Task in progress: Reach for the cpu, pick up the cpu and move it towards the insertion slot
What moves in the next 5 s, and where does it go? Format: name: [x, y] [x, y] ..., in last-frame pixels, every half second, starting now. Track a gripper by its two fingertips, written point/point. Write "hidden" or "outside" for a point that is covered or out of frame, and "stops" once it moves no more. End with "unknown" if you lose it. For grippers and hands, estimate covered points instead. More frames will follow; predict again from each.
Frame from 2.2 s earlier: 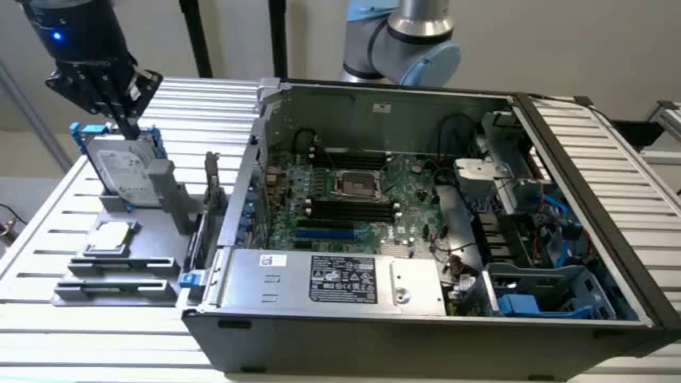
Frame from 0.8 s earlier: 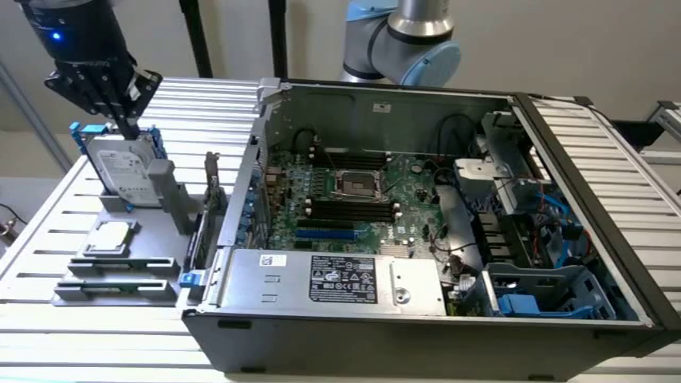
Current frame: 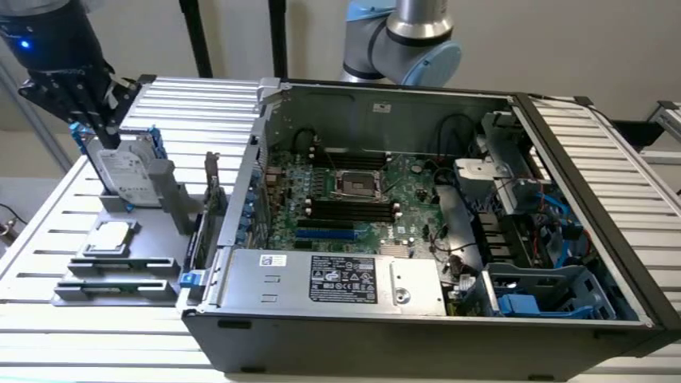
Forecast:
gripper: [115, 141]/[114, 141] [98, 147]/[97, 147] [81, 152]/[80, 152] [71, 155]/[70, 155] [72, 155]/[69, 155] [82, 155]/[59, 154] [89, 154]/[50, 153] [96, 155]/[43, 152] [98, 160]/[46, 158] [100, 166]/[49, 164] [102, 172]/[51, 170]

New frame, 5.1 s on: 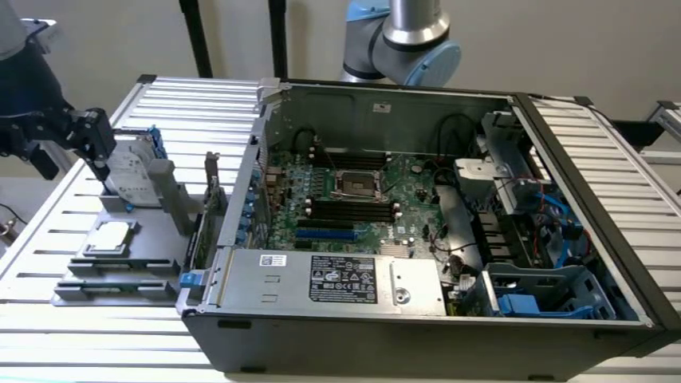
gripper: [102, 173]/[52, 171] [104, 179]/[54, 178] [106, 185]/[57, 184] [108, 191]/[59, 189] [110, 196]/[62, 194] [112, 200]/[65, 199] [115, 204]/[68, 203] [117, 208]/[71, 207] [119, 212]/[74, 211] [121, 216]/[77, 215] [123, 220]/[79, 219]

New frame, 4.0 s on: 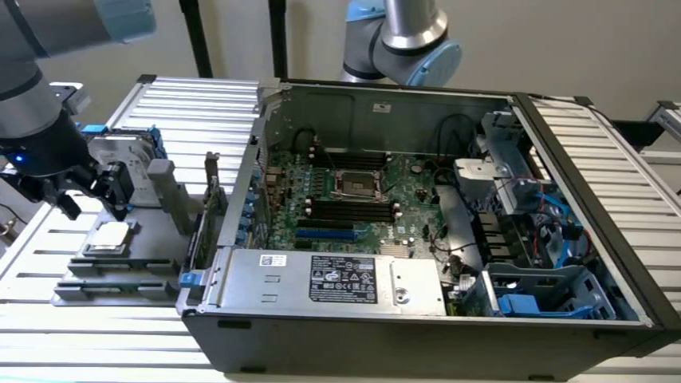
gripper: [119, 212]/[74, 211] [121, 216]/[77, 215] [123, 220]/[79, 219] [124, 223]/[81, 222] [125, 226]/[82, 225] [126, 228]/[82, 227] stops

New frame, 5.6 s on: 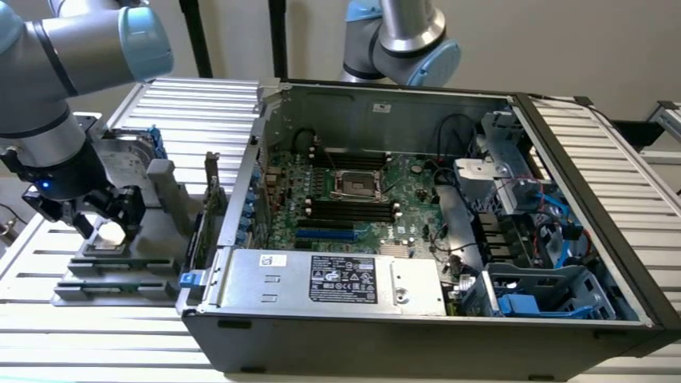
square silver CPU: [110, 236] [110, 236] [110, 236] [110, 236] [110, 236] [110, 236] [108, 232] [103, 226] [97, 216] [91, 206] [85, 196]
gripper: [129, 230]/[86, 229] [129, 230]/[86, 229] [128, 230]/[87, 230] [125, 231]/[90, 230] [124, 231]/[92, 230] [124, 231]/[92, 230] [123, 229]/[91, 228] [118, 222]/[86, 222] [113, 214]/[79, 213] [109, 204]/[74, 203] [105, 194]/[69, 193]

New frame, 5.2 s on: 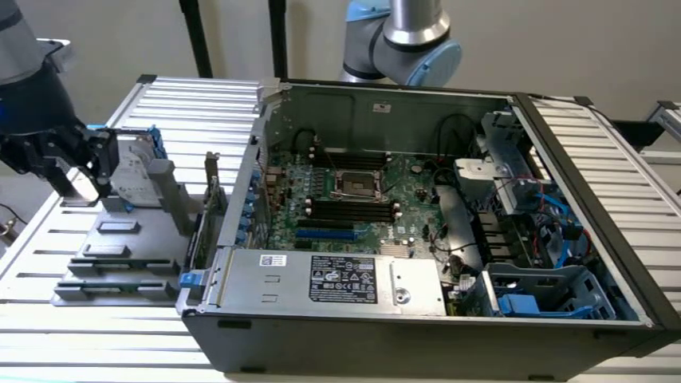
square silver CPU: [82, 191] [86, 180] [92, 167] [99, 154] [112, 145] [130, 141] [148, 139] [167, 138] [187, 137] [207, 136] [229, 135]
gripper: [104, 190]/[67, 189] [107, 179]/[69, 178] [114, 168]/[75, 166] [126, 156]/[85, 154] [141, 147]/[99, 144] [160, 144]/[118, 142] [180, 143]/[138, 141] [199, 143]/[158, 140] [219, 142]/[179, 139] [238, 142]/[199, 139] [258, 142]/[219, 139]

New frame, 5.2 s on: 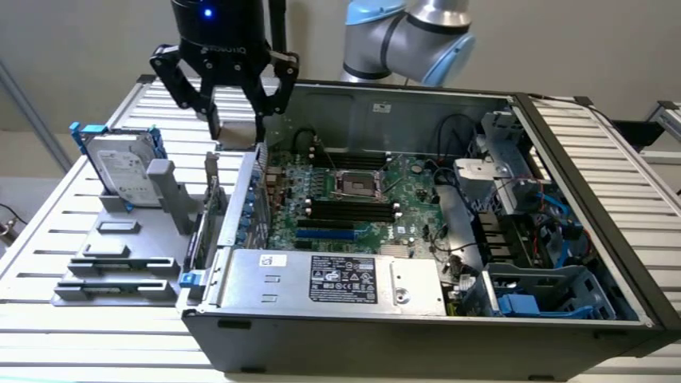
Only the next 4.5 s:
square silver CPU: [237, 135] [257, 135] [277, 135] [297, 135] [312, 130] [325, 126] [335, 121] [346, 117] [358, 114] [370, 114]
gripper: [266, 142]/[227, 139] [285, 142]/[247, 140] [304, 143]/[267, 140] [323, 142]/[286, 140] [337, 138]/[301, 136] [347, 132]/[312, 130] [356, 127]/[323, 125] [365, 123]/[333, 121] [376, 121]/[345, 118] [387, 120]/[356, 118]

